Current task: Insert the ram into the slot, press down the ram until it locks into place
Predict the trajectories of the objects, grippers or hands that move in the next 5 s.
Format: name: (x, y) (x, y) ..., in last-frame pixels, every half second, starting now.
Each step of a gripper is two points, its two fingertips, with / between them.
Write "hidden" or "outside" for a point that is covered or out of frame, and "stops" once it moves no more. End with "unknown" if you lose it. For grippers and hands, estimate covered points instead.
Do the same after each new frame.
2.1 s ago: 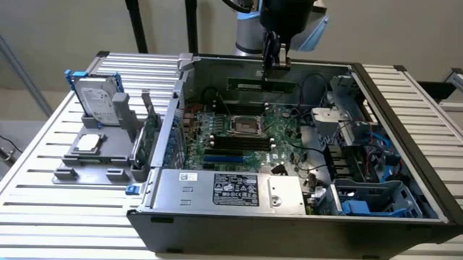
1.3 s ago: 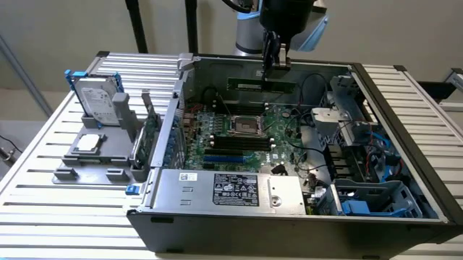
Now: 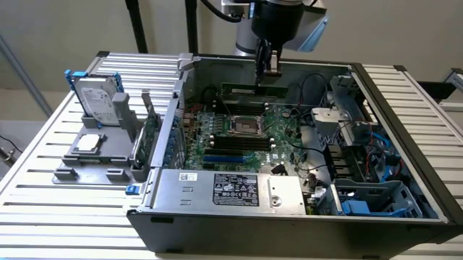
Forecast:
green RAM stick: (255, 91) (252, 95) (250, 99) (250, 104) (249, 109) (248, 112) (247, 116) (247, 119) (246, 123) (246, 126) (245, 129)
gripper: (259, 91)/(259, 92) (256, 95)/(256, 96) (254, 99)/(255, 100) (254, 104)/(254, 105) (254, 109)/(254, 110) (253, 113)/(254, 114) (251, 115)/(251, 117) (250, 119)/(250, 120) (250, 122)/(250, 123) (249, 125)/(249, 126) (248, 128)/(249, 129)

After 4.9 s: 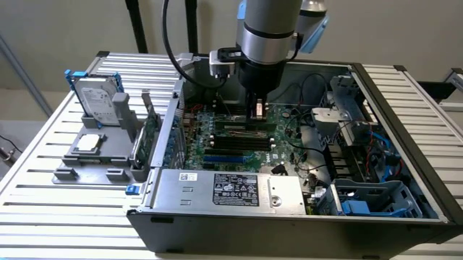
green RAM stick: (245, 129) (245, 131) (244, 134) (244, 136) (243, 138) stops
gripper: (249, 127)/(249, 128) (248, 130)/(248, 131) (248, 133)/(248, 134) (247, 135)/(247, 137) (246, 138)/(246, 139) stops

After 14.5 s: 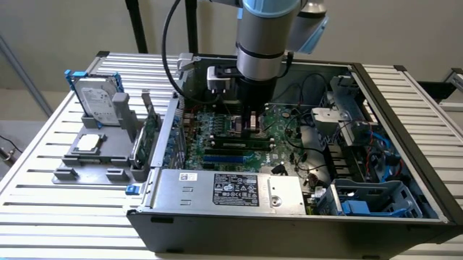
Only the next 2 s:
gripper: (244, 138)/(244, 138) (245, 131)/(245, 132) stops

